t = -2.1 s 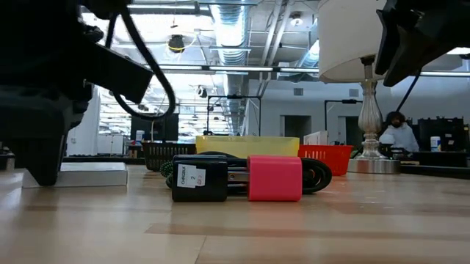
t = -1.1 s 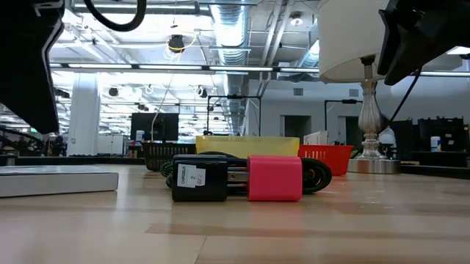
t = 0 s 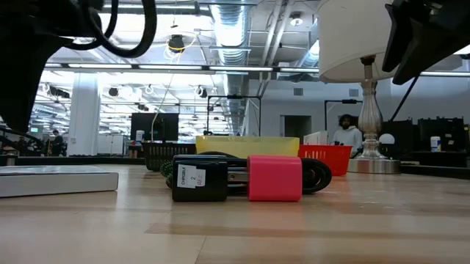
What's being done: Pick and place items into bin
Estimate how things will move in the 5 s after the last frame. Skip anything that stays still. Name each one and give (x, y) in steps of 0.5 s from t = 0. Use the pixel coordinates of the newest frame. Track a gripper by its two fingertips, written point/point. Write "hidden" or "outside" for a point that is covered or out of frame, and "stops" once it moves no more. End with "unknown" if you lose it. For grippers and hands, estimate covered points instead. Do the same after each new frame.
flat white box: (48, 180) (48, 180) (48, 180) (55, 179) (72, 177) (68, 174) (105, 132) (161, 78) (208, 37) (260, 22) (294, 29)
robot's left gripper: (15, 129)/outside (18, 133)/outside (3, 171)/outside (15, 203)/outside (36, 208)/(34, 208) (31, 197)/(30, 197) (72, 146)/(72, 146) (149, 77)/(149, 77) (199, 36)/(199, 36) (267, 19)/(267, 19) outside
robot's right gripper: (397, 84)/(387, 73) (409, 81)/(396, 69) (416, 78)/(403, 67) (415, 78)/(402, 68) (414, 79)/(401, 68) (412, 78)/(400, 68) (406, 80)/(395, 70) (415, 81)/(405, 72) (447, 89)/(432, 80) (452, 89)/(436, 81) (465, 87)/(446, 78)

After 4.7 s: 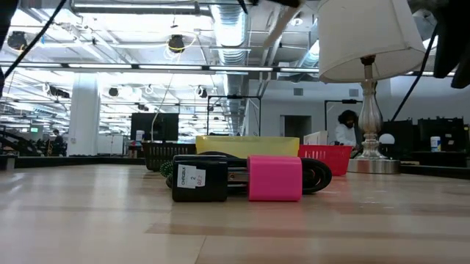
flat white box: (283, 20) (302, 35) (298, 57) (304, 76) (306, 94) (309, 109) (316, 122) (332, 147) stops
robot's left gripper: (295, 6)/(295, 6) (306, 14)/(306, 14) (300, 36)/(300, 36) (308, 54)/(308, 54) (311, 71)/(311, 71) (314, 82)/(314, 82) (312, 83)/(316, 81) (311, 84)/(317, 81) (290, 95)/(294, 93) (179, 113)/(175, 112) (154, 106)/(146, 108)
robot's right gripper: (460, 88)/(442, 79) (464, 87)/(446, 79) outside/(452, 80) outside/(454, 82) outside/(454, 82) outside/(455, 82) outside/(455, 82) outside/(455, 82) outside/(455, 83) (405, 93)/(398, 89) (322, 86)/(319, 86)

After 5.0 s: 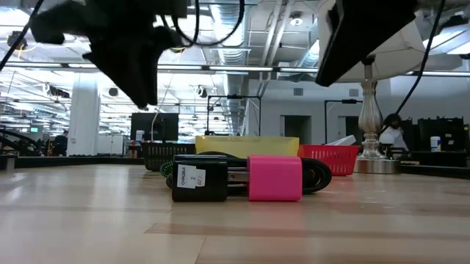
pink wall charger: (275, 178) (275, 178) (275, 178) (275, 178) (274, 178) (272, 178) (272, 178) (254, 182) (248, 182) stops
black wall charger: (200, 180) (200, 180) (200, 180) (200, 180) (198, 180) (193, 180) (193, 180) (180, 180) stops
robot's left gripper: (154, 106)/(146, 108) (156, 56)/(151, 52) (146, 39)/(142, 33) (148, 42)/(144, 38) (145, 42)/(140, 37) (144, 46)/(138, 41) stops
robot's right gripper: (322, 86)/(319, 86) (305, 77)/(299, 82) (280, 91)/(275, 97) (297, 99)/(289, 104) (295, 137)/(286, 138) (297, 153)/(284, 151) (292, 152)/(279, 151) (285, 189)/(271, 184) (288, 192)/(271, 185) (278, 189)/(259, 181) (279, 188)/(257, 180)

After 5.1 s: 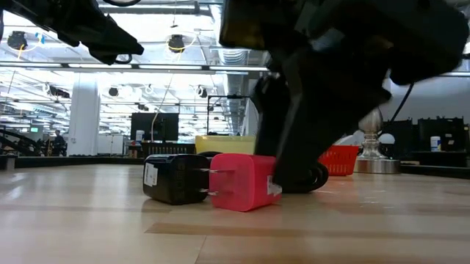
pink wall charger: (246, 182) (243, 182) (243, 182) (245, 182) (254, 183) (256, 182) (258, 182) (264, 173) (264, 142) (246, 98) (225, 59)
robot's right gripper: (279, 182)/(257, 175) (277, 165)/(249, 159) (270, 160)/(237, 154) (267, 157)/(233, 152) (272, 202)/(234, 192) (264, 196)/(245, 193) (267, 197)/(248, 195) (277, 196)/(257, 196) (279, 155)/(257, 162) (255, 106)/(239, 117) (229, 63)/(220, 76)

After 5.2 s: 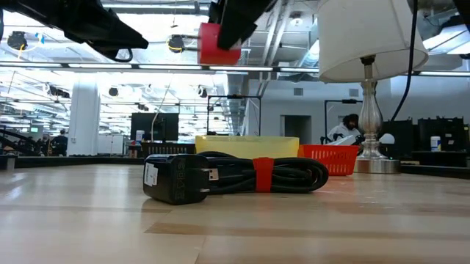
pink wall charger: (219, 45) (213, 28) (217, 32) (217, 33) (216, 33) (215, 34) (213, 34) (211, 35) (210, 36) (210, 40) (210, 47)
robot's left gripper: (148, 43)/(144, 39) (157, 58)/(151, 52) (188, 57)/(183, 50) (204, 45)/(199, 32) (209, 46)/(205, 33) (209, 47)/(205, 32) (212, 45)/(208, 30) (211, 46)/(209, 36) (211, 47)/(210, 38) (211, 47)/(210, 39) (213, 44)/(211, 35)
robot's right gripper: (222, 47)/(215, 60) (215, 29)/(210, 43) (219, 34)/(214, 47) (218, 34)/(212, 47) (218, 35)/(213, 48) (216, 36)/(210, 48) (210, 34)/(205, 47) (214, 35)/(207, 50) (214, 39)/(209, 51) (216, 42)/(209, 54) (224, 36)/(215, 49)

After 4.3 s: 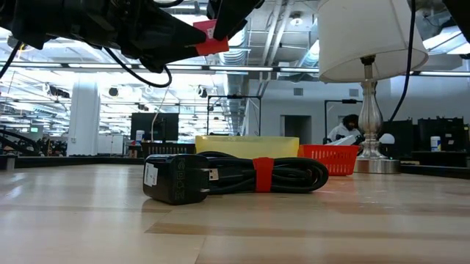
pink wall charger: (210, 37) (210, 44) (210, 52) (208, 64) (203, 89) hidden hidden hidden hidden hidden hidden
robot's left gripper: (211, 47)/(210, 38) (211, 48)/(210, 39) (212, 45)/(210, 36) (209, 72)/(212, 70) (190, 94)/(196, 95) (173, 107)/(178, 109) (169, 116)/(174, 119) (168, 118)/(173, 122) (168, 118)/(174, 121) (169, 119)/(176, 120) (173, 118)/(172, 114)
robot's right gripper: (215, 39)/(208, 52) (218, 43)/(210, 55) (223, 8)/(215, 22) (261, 24)/(253, 32) (260, 27)/(253, 35) (259, 29)/(253, 37) (260, 26)/(253, 35) (260, 26)/(254, 34) (268, 3)/(263, 16) outside (345, 20)/(345, 27)

